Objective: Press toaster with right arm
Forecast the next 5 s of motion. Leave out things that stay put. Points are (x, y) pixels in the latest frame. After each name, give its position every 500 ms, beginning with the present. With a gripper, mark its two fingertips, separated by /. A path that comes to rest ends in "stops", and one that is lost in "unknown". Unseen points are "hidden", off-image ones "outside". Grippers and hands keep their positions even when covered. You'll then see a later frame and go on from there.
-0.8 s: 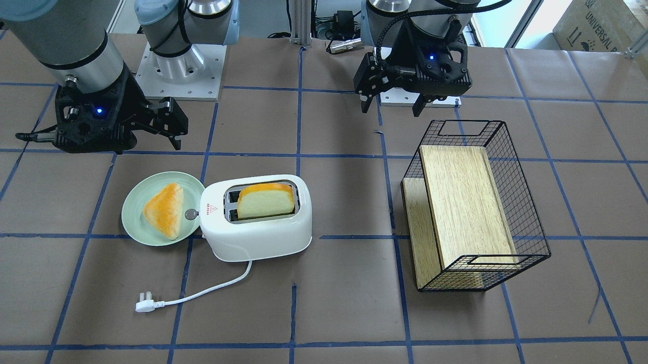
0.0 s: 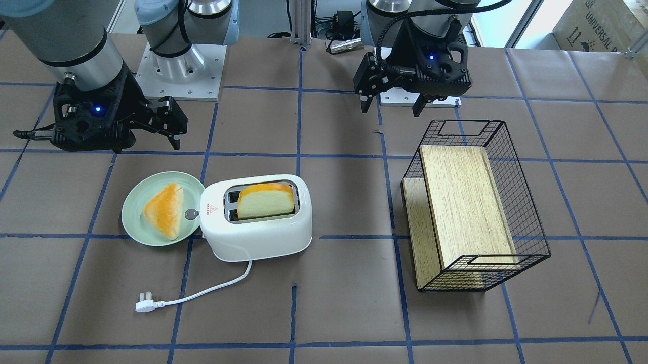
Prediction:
left gripper: (176, 149)/(117, 153) (176, 149)/(117, 154) (176, 150)/(117, 154) (167, 160)/(131, 164) (155, 174)/(148, 177) (164, 188)/(158, 191) (172, 199)/(167, 201) (180, 205)/(175, 207) (187, 211)/(183, 213) (190, 217)/(186, 219) (193, 222)/(189, 224)

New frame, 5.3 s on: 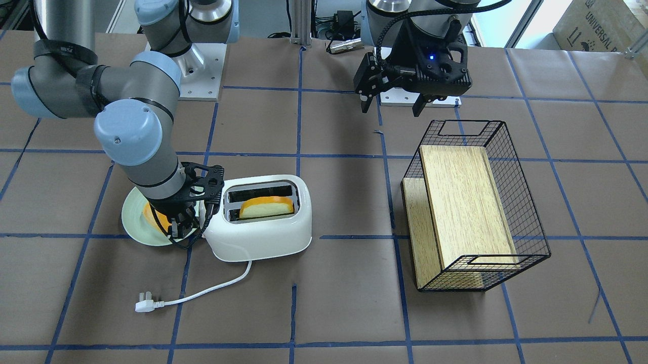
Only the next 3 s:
left gripper: (194, 225)/(190, 227) (194, 229)/(190, 231) (187, 215)/(183, 217) (176, 189)/(171, 192) (166, 161)/(160, 164) (164, 135)/(148, 139) (180, 133)/(135, 139)

